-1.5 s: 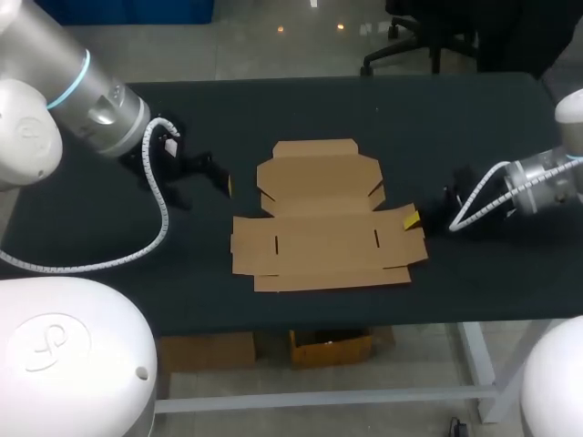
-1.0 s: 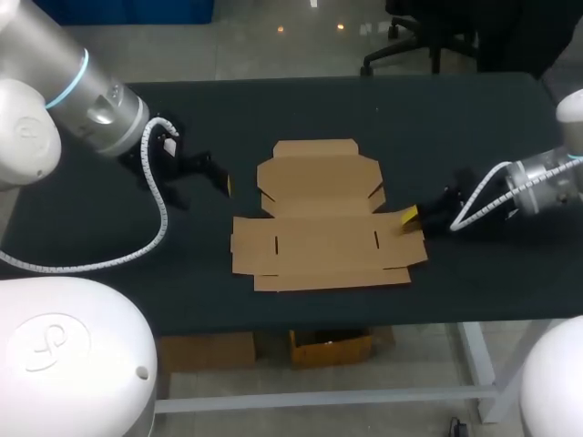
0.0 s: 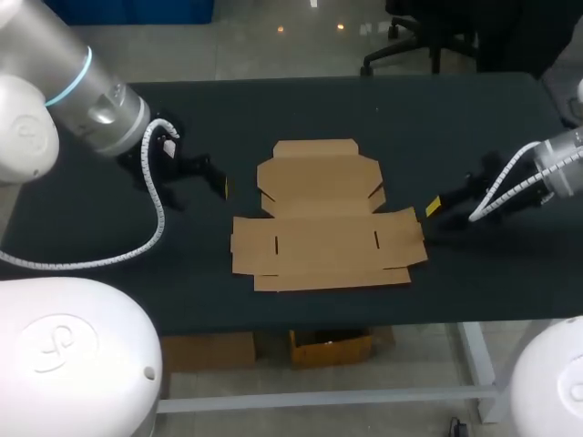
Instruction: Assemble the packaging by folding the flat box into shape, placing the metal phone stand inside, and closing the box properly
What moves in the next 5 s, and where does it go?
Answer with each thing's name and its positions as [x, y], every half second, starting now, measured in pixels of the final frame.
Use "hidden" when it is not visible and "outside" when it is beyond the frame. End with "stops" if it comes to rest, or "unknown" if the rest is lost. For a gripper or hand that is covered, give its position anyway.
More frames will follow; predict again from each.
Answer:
robot's left gripper: [200, 196] [200, 200] [199, 212] [197, 224] [192, 228] [195, 225] [194, 231] [199, 245] [207, 261] [218, 272] [221, 274]
robot's right gripper: [440, 220] [452, 220] [461, 225] [468, 228] [479, 236] [482, 237] [479, 237] [463, 246] [460, 260] [452, 271] [448, 273]

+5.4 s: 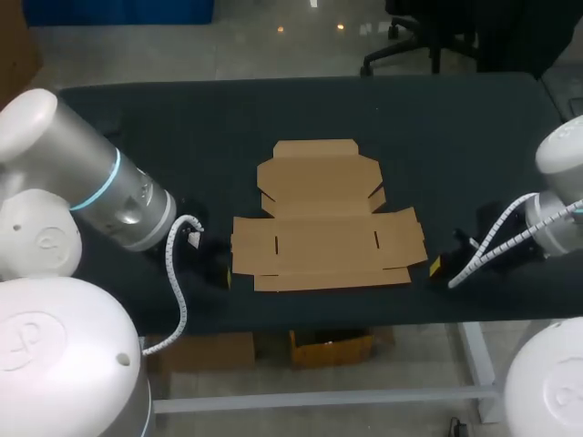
robot's left gripper: [223, 278] [231, 283] [238, 285] [239, 286] [240, 286] [242, 285] stops
robot's right gripper: [440, 273] [436, 277] [436, 281] [435, 282] [429, 281] [424, 278] [422, 278] [419, 279] [417, 278] stops

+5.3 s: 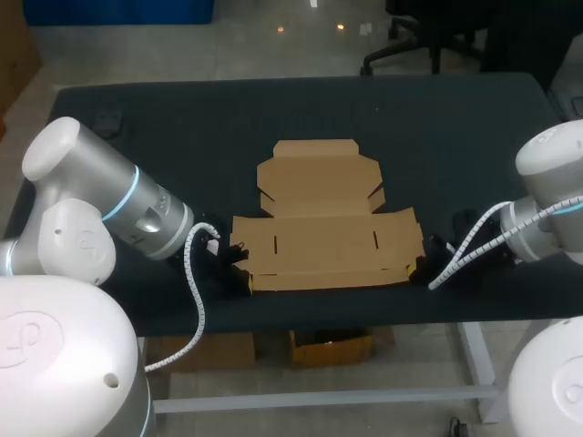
robot's left gripper: [246, 286] [248, 285] [250, 283] [252, 284] [254, 282] [255, 282] [257, 283] [256, 282] [260, 278] [268, 277] [273, 278]
robot's right gripper: [415, 276] [415, 276] [414, 276] [413, 276] [413, 275] [412, 276] [413, 271] [411, 266] [409, 265] stops

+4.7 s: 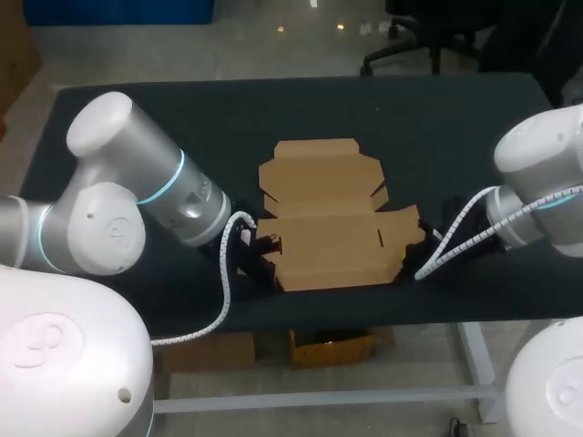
robot's left gripper: [270, 278] [275, 278] [279, 277] [278, 273] [283, 275] [288, 275] [293, 276] [295, 278] stops
robot's right gripper: [406, 264] [404, 266] [404, 265] [404, 265] [401, 264] [399, 266] [394, 269] [392, 272] stops

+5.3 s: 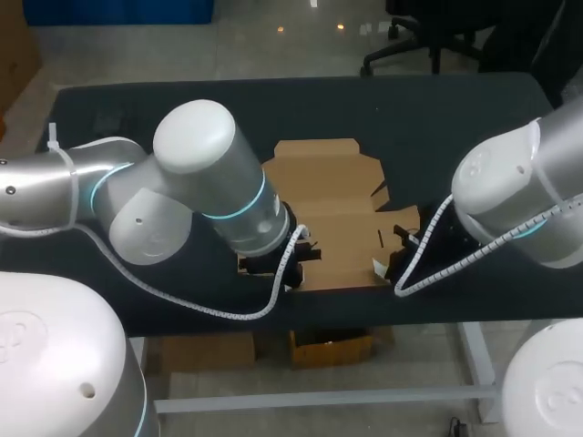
robot's left gripper: [294, 278] [283, 276] [269, 266] [252, 246] [239, 225] [232, 206] [231, 186] [229, 172] [230, 171] [230, 169] [228, 159]
robot's right gripper: [394, 274] [402, 273] [417, 262] [434, 242] [444, 220] [443, 201] [437, 187] [425, 175] [425, 175] [421, 174] [413, 163]

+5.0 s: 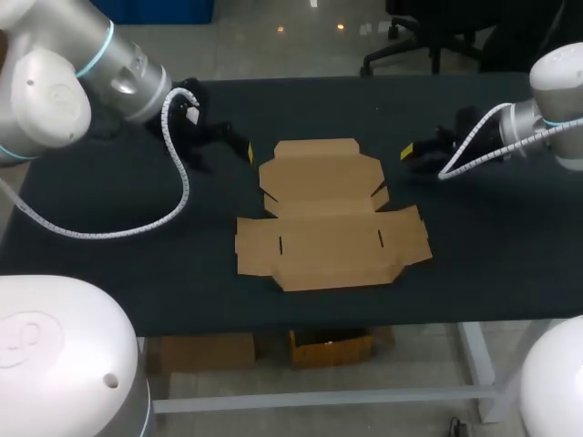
flat brown cardboard box: [329, 222] [329, 222] [329, 222] [329, 222] [329, 222] [329, 222] [328, 218] [328, 212] [329, 206] [329, 202] [327, 198]
robot's left gripper: [228, 160] [229, 151] [231, 146] [229, 146] [226, 147] [223, 149] [221, 150] [222, 147] [227, 140] stops
robot's right gripper: [414, 163] [402, 166] [395, 169] [388, 167] [381, 167] [375, 169] [370, 168] [374, 162] [377, 151] [380, 151] [378, 145]

